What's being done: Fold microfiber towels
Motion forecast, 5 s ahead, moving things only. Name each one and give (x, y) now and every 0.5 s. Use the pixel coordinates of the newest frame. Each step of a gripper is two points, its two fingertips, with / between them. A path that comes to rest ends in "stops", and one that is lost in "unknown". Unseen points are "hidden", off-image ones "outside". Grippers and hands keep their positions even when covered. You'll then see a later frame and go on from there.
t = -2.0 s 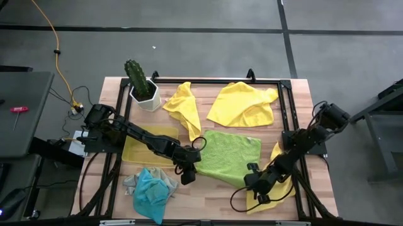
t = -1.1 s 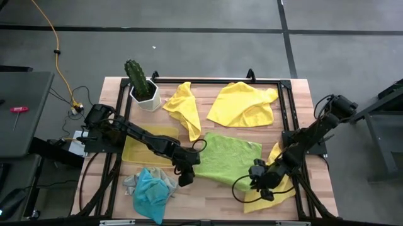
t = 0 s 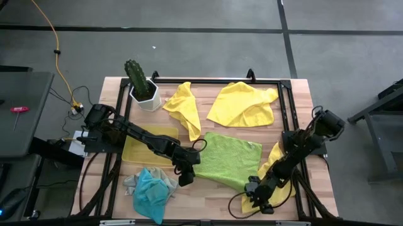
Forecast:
yellow microfiber towel: (271, 183) (277, 176) (275, 179) stops
robot's left gripper: (194, 177)/(194, 177) (194, 177)/(194, 177) (194, 177)/(194, 177) (194, 177)/(194, 177) (194, 177)/(194, 177) (194, 178)/(194, 178) (197, 184)/(197, 184) (205, 162)/(205, 162) (204, 151)/(204, 151) (203, 148)/(203, 148) (203, 145)/(204, 146)
robot's right gripper: (254, 207)/(252, 203) (275, 194)/(274, 194) (263, 199)/(262, 195) (249, 202)/(246, 195) (244, 198)/(243, 192) (249, 196)/(249, 195) (254, 194)/(254, 194) (255, 169)/(255, 169) (254, 158)/(254, 158) stops

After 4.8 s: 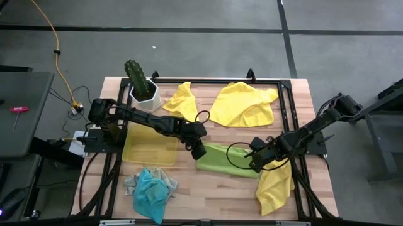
robot's left gripper: (203, 146)/(203, 147) (203, 143)/(204, 146) (203, 148)/(203, 152) (206, 155)/(205, 158) (203, 165)/(202, 169) (201, 166)/(199, 170) (200, 167)/(199, 171) (199, 167)/(198, 171) (196, 171)/(196, 171) (194, 168)/(194, 168) (196, 167)/(196, 167)
robot's right gripper: (255, 157)/(255, 157) (255, 154)/(257, 151) (257, 153)/(261, 147) (252, 165)/(254, 160) (250, 170)/(251, 164) (250, 172)/(250, 165) (254, 181)/(252, 174) (252, 179)/(252, 175) (255, 177)/(255, 177) (255, 172)/(255, 172) (255, 169)/(255, 169)

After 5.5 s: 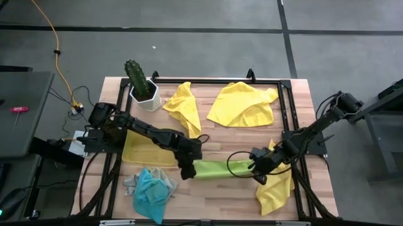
green microfiber towel: (224, 169) (225, 167) (226, 166) (226, 166) (227, 165) (227, 165) (227, 165) (227, 164) (232, 159) stops
robot's left gripper: (193, 177)/(193, 177) (197, 167)/(197, 167) (198, 166)/(198, 166) (198, 165)/(198, 165) (198, 153)/(200, 156) (202, 158)/(203, 162) (201, 165)/(201, 169) (201, 162)/(202, 166) (203, 162)/(203, 165) stops
robot's right gripper: (253, 172)/(253, 172) (255, 167)/(255, 167) (254, 164)/(254, 164) (253, 164)/(254, 163) (256, 160)/(260, 154) (256, 165)/(261, 162) (253, 165)/(259, 162) (253, 162)/(255, 161) (260, 151)/(260, 151) (259, 152)/(259, 152) (253, 156)/(253, 156)

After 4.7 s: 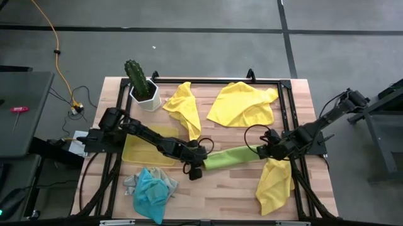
green microfiber towel: (233, 157) (229, 157) (223, 158) (219, 158) (217, 158) (218, 158) (219, 158) stops
robot's left gripper: (204, 162)/(204, 162) (204, 162)/(204, 162) (204, 162)/(204, 162) (204, 162)/(204, 162) (204, 162)/(204, 162) (205, 162)/(205, 162) (203, 161)/(203, 161) (211, 159)/(211, 159) (210, 161)/(210, 161) (204, 159)/(204, 159) (209, 157)/(209, 157)
robot's right gripper: (258, 153)/(258, 153) (245, 157)/(245, 157) (228, 159)/(228, 159) (214, 160)/(214, 160) (212, 160)/(212, 160) (209, 160)/(213, 159) (224, 154)/(228, 148) (226, 159)/(227, 151) (228, 162)/(228, 159) (233, 161)/(233, 159) (251, 154)/(251, 152)

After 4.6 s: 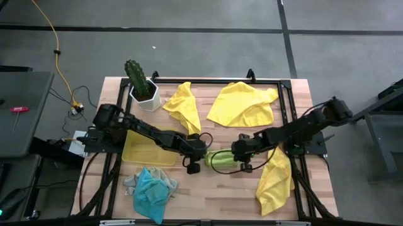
green microfiber towel: (222, 159) (222, 158) (222, 158) (221, 157) (213, 153) (194, 145) (175, 137) (162, 135) (161, 141) stops
robot's left gripper: (204, 158)/(204, 158) (212, 158)/(212, 160) (220, 160)/(220, 168) (217, 158)/(217, 166) (208, 157)/(208, 157) (187, 133)/(187, 133) (156, 130)/(156, 130) (160, 135)/(160, 135) (163, 143)/(163, 143) (160, 146)/(159, 150) (156, 145)/(154, 152)
robot's right gripper: (236, 160)/(236, 158) (256, 154)/(256, 151) (259, 152)/(262, 144) (259, 150)/(261, 143) (258, 148)/(260, 141) (256, 145)/(259, 139) (254, 144)/(258, 138) stops

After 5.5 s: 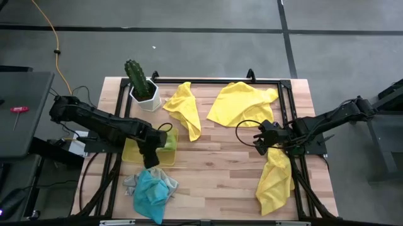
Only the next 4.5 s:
yellow microfiber towel: (275, 180) (275, 180) (275, 180) (275, 180) (275, 180) (275, 180) (275, 180) (275, 180) (275, 179) (266, 171)
robot's left gripper: (153, 161)/(153, 161) (150, 156)/(150, 156) (152, 148)/(152, 148) (165, 139)/(165, 139) (195, 117)/(195, 117) (207, 131)/(207, 131) stops
robot's right gripper: (253, 142)/(258, 137) (254, 142)/(258, 137) (253, 142)/(258, 137) (252, 142)/(256, 136) (248, 140)/(252, 134) (264, 140)/(269, 138) (268, 141)/(272, 139) (269, 140)/(273, 138) (269, 142)/(273, 140) (245, 135)/(245, 135)

